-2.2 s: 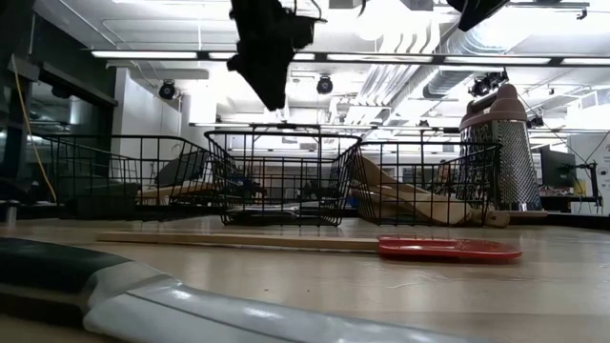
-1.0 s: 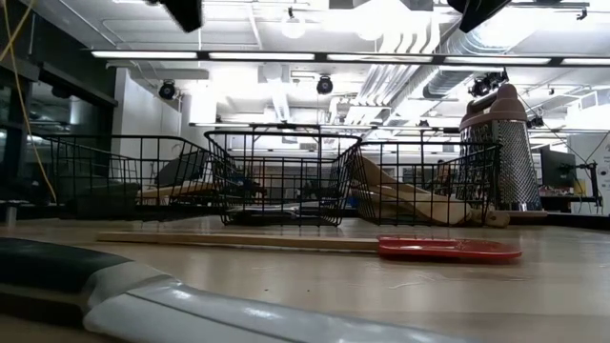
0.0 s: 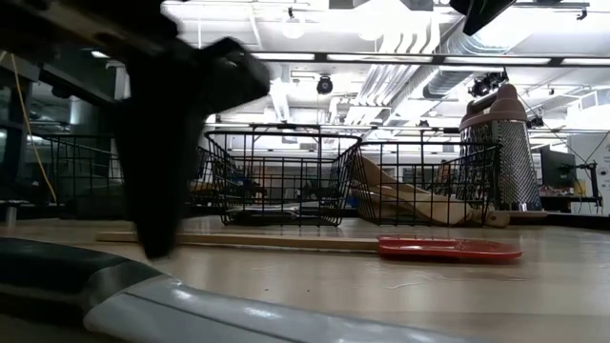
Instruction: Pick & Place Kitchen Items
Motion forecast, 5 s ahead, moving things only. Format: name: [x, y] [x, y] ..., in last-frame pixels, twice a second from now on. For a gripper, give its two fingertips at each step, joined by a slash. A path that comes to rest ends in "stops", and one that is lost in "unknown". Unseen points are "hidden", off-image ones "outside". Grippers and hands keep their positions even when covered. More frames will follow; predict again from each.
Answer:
black-handled knife: [176, 301] [191, 303] [221, 242] [252, 118] [273, 57] [287, 73] [274, 115] [270, 161] [270, 194] [269, 204] [270, 205]
robot's left gripper: [164, 231]/[4, 248] [123, 269]/[31, 287] [95, 254]/[50, 260] [230, 102]/[223, 102] [286, 46]/[289, 47] [286, 80]/[292, 81] [275, 111]/[281, 113] [257, 164]/[262, 167] [261, 196]/[267, 198] [261, 200]/[271, 203] [265, 168]/[274, 171]
robot's right gripper: [484, 20]/[469, 35] [484, 20]/[469, 35] [493, 28]/[478, 41] [497, 31]/[481, 44] [502, 36]/[485, 45] [504, 72]/[489, 80] [506, 67]/[493, 76] [505, 63]/[492, 72] stops

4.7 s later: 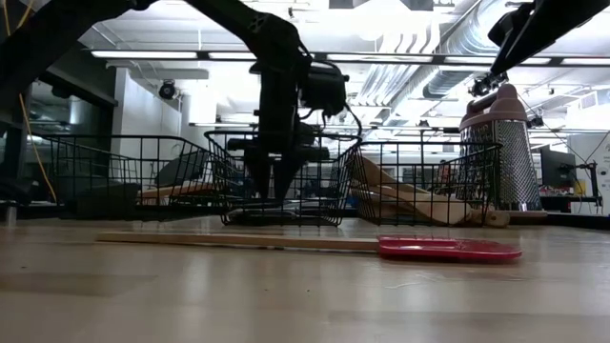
red spatula with wooden handle: [311, 244] [311, 244] [311, 244] [311, 244] [311, 244] [311, 244] [311, 244] [289, 215] [267, 186] [240, 152] [210, 114]
robot's left gripper: [261, 195]/[274, 199] [265, 148]/[272, 150] [284, 90]/[284, 90] [307, 127]/[304, 124] [281, 167]/[269, 162] [242, 203]/[223, 206] [246, 238]/[230, 248] [217, 276]/[209, 283] [218, 233]/[214, 233] [228, 95]/[227, 90] [199, 47]/[203, 47]
robot's right gripper: [508, 62]/[495, 72] [519, 74]/[505, 82] [524, 80]/[511, 88] stops

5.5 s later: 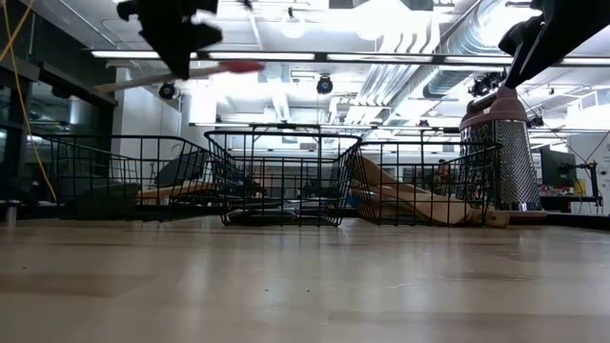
red spatula with wooden handle: [180, 76] [152, 126] [155, 144] [156, 143] [148, 150] [139, 166] [140, 177] [140, 182] stops
black wire basket: [135, 177] [136, 177] [139, 178] [139, 178] [139, 178] [139, 178] [143, 178] [149, 177] stops
robot's left gripper: [180, 72]/[184, 74] [150, 130]/[153, 133] [154, 139]/[157, 142] [153, 133]/[155, 136] [145, 147]/[147, 150] [141, 151]/[153, 163] [176, 149]/[191, 152] [223, 106]/[233, 100] [217, 78]/[221, 61] [195, 77]/[188, 53] [162, 74]/[148, 52]
robot's right gripper: [522, 78]/[509, 87] [516, 65]/[504, 72] [539, 47]/[522, 61] [544, 35]/[526, 53] [545, 35]/[526, 53] [545, 35]/[527, 53] [545, 33]/[527, 53] [534, 13]/[518, 34] [550, 5]/[523, 32] outside/[519, 26] [526, 11]/[502, 37]

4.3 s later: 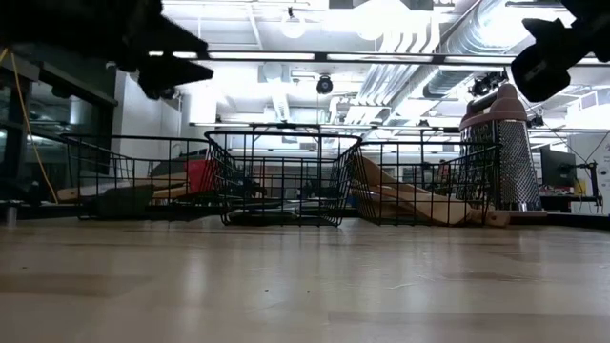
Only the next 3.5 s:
robot's left gripper: [212, 70]/[208, 46] [173, 67]/[159, 44] [154, 76]/[137, 57] [154, 75]/[138, 56] [155, 84]/[141, 67] [156, 90]/[146, 75] stops
robot's right gripper: outside/[526, 23] [539, 4]/[511, 31] [529, 10]/[503, 36] [506, 25]/[485, 45] [499, 58]/[480, 73] [494, 120]/[481, 131] [488, 123]/[477, 134] [488, 123]/[477, 134]

